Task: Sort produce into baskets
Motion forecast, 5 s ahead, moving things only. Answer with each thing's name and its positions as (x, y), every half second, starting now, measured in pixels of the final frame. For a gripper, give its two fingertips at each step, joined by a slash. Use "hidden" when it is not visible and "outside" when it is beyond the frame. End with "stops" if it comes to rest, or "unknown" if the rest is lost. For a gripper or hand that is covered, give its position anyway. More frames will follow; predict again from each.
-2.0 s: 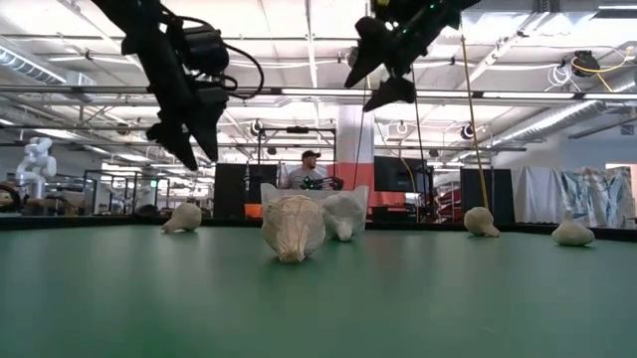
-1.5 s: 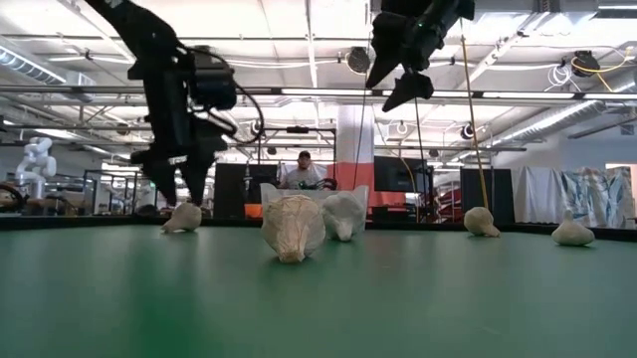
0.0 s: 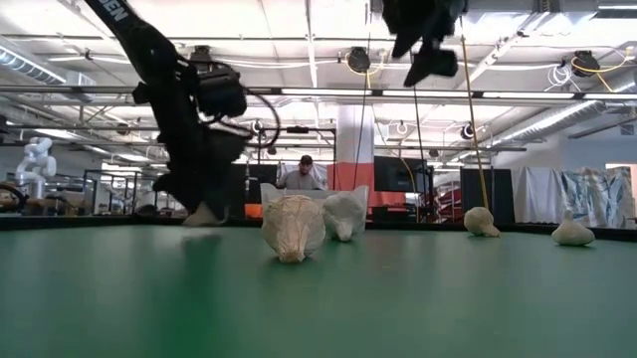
garlic bulb: (204, 212) (336, 119) (468, 26) hidden hidden hidden hidden hidden hidden hidden hidden
robot's left gripper: (206, 225)/(219, 220) (304, 134)/(317, 110) (436, 48)/outside outside outside outside outside (451, 110)/(483, 86) (349, 136)/(358, 132) (347, 158)/(350, 149) (341, 158)/(354, 149)
robot's right gripper: (395, 62)/(405, 88) outside/(507, 21) outside outside outside outside outside outside outside outside outside/(586, 38)

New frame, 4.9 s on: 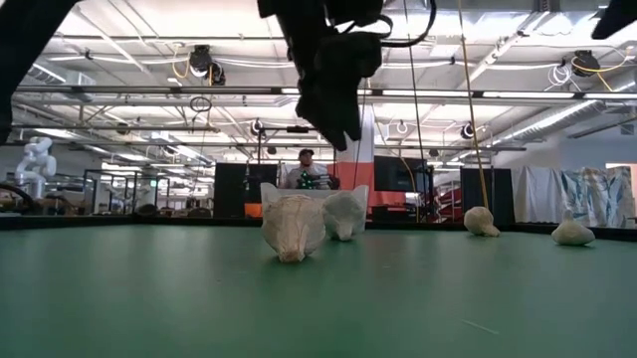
garlic bulb: (342, 216) (342, 216) (342, 216) (342, 216) (342, 216) (382, 180) (557, 45) hidden hidden hidden hidden
robot's left gripper: (343, 150)/(355, 140) (350, 175)/(362, 169) (355, 181)/(365, 175) (350, 198)/(358, 195) (348, 214)/(354, 213) (372, 194)/(378, 188) (549, 35)/(568, 6) outside outside outside (635, 78)/outside
robot's right gripper: outside/(599, 39) outside/(562, 33) outside/(569, 36) (569, 3)/(567, 40) (568, 3)/(567, 40) (568, 3)/(567, 40) (606, 1)/(604, 41) outside outside outside outside

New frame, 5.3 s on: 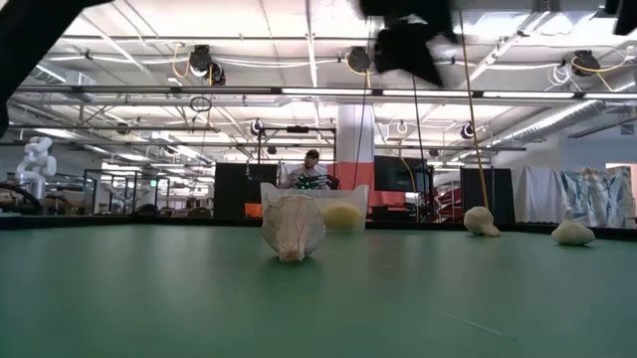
garlic bulb: (294, 228) (294, 228) (294, 228) (294, 228) (294, 228) (296, 228) (301, 228) (401, 170) hidden hidden hidden
robot's left gripper: (458, 84)/(472, 42) (301, 94)/(255, 65) (312, 171)/(233, 159) (346, 186)/(280, 187) (326, 218)/(263, 220) (332, 242)/(269, 247) (327, 242)/(274, 246) (367, 213)/(338, 214) outside outside outside
robot's right gripper: outside/(628, 33) (590, 2)/(579, 42) (573, 6)/(565, 48) (572, 10)/(561, 50) (575, 11)/(563, 51) (575, 12)/(563, 52) (574, 11)/(563, 51) (606, 3)/(588, 49) outside outside outside

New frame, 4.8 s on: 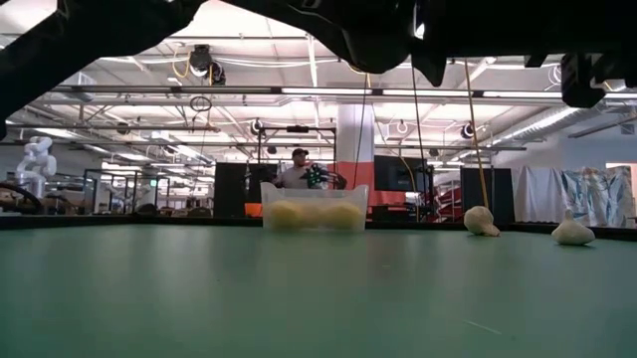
garlic bulb: (572, 232) (572, 232) (572, 232) (572, 232) (572, 232) (572, 232) (572, 232) (572, 232) (572, 232) (529, 172) hidden
robot's left gripper: outside outside (375, 53)/(379, 32) (241, 50)/(233, 40) (241, 53)/(243, 33) (251, 54)/(254, 33) (253, 52)/(257, 31) (254, 53)/(257, 35) (254, 53)/(257, 35) (260, 48)/(263, 30) (283, 24)/(285, 4)
robot's right gripper: outside outside (592, 17)/(590, 52) (538, 108)/(556, 118) (537, 185)/(561, 189) (542, 218)/(574, 220) (544, 224)/(573, 228) (557, 243)/(586, 242) (569, 246)/(591, 245) (529, 196)/(544, 202) (615, 15)/(629, 46)

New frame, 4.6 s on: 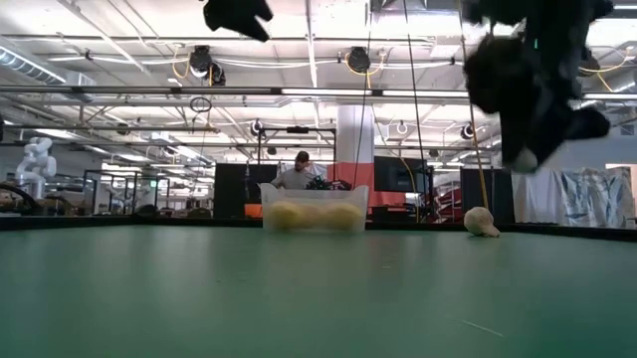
garlic bulb: (481, 222) (481, 222) (481, 222) (481, 222) (481, 222) (481, 222) (481, 222) (481, 222) (481, 222) (472, 213) (438, 145)
robot's left gripper: (267, 41)/(270, 22) (283, 24)/(285, 4) (322, 0)/outside (348, 4)/outside (341, 13)/outside (337, 7)/outside (336, 11)/outside (335, 16)/outside (335, 19)/outside (321, 11)/outside (268, 2)/outside
robot's right gripper: (516, 171)/(532, 180) outside outside outside outside (483, 124)/(506, 135) (464, 181)/(487, 181) (461, 212)/(484, 212) (469, 234)/(493, 234) (472, 233)/(486, 235) (410, 166)/(427, 176)

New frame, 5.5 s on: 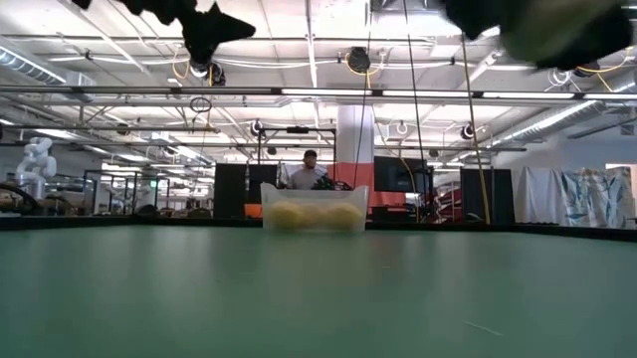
robot's left gripper: (252, 31)/outside (285, 22)/outside (289, 14)/outside outside outside outside (207, 6)/outside outside (172, 40)/(169, 13) (175, 66)/(174, 52) (177, 76)/(176, 68)
robot's right gripper: (493, 48)/(521, 77) outside outside outside (630, 0)/outside outside/(450, 36) outside outside (477, 50)/(477, 50) (495, 112)/(495, 112) (507, 121)/(507, 121)

